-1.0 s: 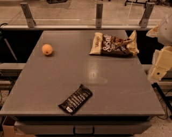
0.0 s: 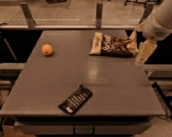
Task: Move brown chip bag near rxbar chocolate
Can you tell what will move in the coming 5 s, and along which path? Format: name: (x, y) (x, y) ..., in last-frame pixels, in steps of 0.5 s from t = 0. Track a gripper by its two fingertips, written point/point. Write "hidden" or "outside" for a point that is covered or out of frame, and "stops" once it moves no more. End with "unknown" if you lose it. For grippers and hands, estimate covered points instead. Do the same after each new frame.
brown chip bag: (114, 45) (114, 45) (114, 45) (114, 45) (114, 44) (113, 42) (112, 38) (110, 33) (108, 37) (102, 50) (98, 61)
robot gripper: (138, 65)/(135, 29) (130, 62)/(128, 33) (123, 59)/(121, 36) (118, 56)/(116, 39) (116, 53)/(116, 40) (115, 49)/(116, 38) (115, 44)/(115, 33) (116, 39)/(115, 27) (113, 43)/(112, 30) (108, 55)/(107, 42) (105, 64)/(103, 52)

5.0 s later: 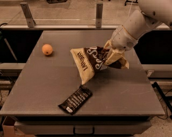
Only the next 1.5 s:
brown chip bag: (98, 61) (98, 67) (98, 68) (99, 67)
robot gripper: (105, 64)/(103, 52) (104, 72)/(100, 55) (111, 72)/(103, 50) (122, 68)/(110, 39)

